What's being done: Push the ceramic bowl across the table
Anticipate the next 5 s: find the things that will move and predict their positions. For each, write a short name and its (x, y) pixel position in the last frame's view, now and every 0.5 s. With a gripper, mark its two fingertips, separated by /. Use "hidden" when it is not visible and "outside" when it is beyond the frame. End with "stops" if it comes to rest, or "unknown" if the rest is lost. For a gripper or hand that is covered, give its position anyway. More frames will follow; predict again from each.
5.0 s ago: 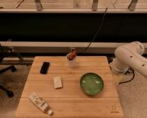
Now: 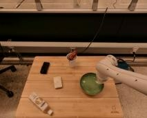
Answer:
robot's right gripper: (99, 85)/(98, 81) (99, 85)/(97, 81) (99, 86)/(96, 79) (98, 86)/(95, 79) (98, 86)/(95, 78) (97, 85)/(94, 78) (96, 86)/(92, 79) (93, 83)/(92, 82) (93, 80)/(92, 79) (93, 76)/(92, 76) (92, 75)/(92, 74)

